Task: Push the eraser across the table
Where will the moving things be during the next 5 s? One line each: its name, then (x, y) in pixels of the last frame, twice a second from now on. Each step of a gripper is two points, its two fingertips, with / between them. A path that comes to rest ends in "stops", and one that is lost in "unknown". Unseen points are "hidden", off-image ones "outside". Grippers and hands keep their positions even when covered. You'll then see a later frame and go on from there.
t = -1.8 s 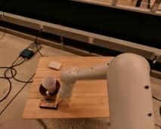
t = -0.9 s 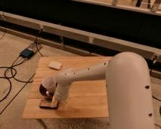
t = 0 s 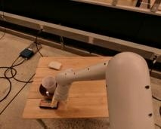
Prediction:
orange and black eraser: (49, 104) (49, 104) (49, 104) (49, 104) (49, 104) (49, 105) (49, 105) (46, 105) (43, 106) (40, 108) (36, 110)
robot's right gripper: (51, 108)/(66, 108) (51, 108)/(66, 108) (50, 109)/(65, 108) (45, 109)/(60, 107) (43, 108)/(58, 105) (44, 108)/(59, 104) (44, 107)/(59, 104) (40, 108)/(55, 104) (36, 108)/(51, 104) (33, 110)/(48, 105) (29, 112)/(44, 107)

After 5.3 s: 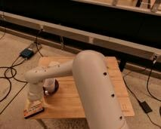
orange and black eraser: (34, 111) (33, 111) (33, 111) (33, 111) (33, 111) (32, 112) (29, 114) (24, 118) (22, 121) hidden hidden
robot's right gripper: (26, 114)/(42, 107) (25, 114)/(41, 107) (29, 113)/(44, 107) (31, 113)/(46, 107) (29, 113)/(44, 107) (27, 114)/(42, 108) (22, 116)/(37, 110) (16, 122)/(32, 114) (10, 123)/(26, 114) (7, 121)/(24, 112) (8, 117)/(25, 108)

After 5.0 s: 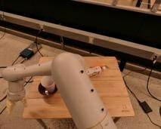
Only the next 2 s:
robot's right gripper: (8, 117)/(25, 108) (13, 113)/(29, 103) (18, 110)/(35, 101) (24, 108)/(41, 100) (26, 108)/(43, 100)

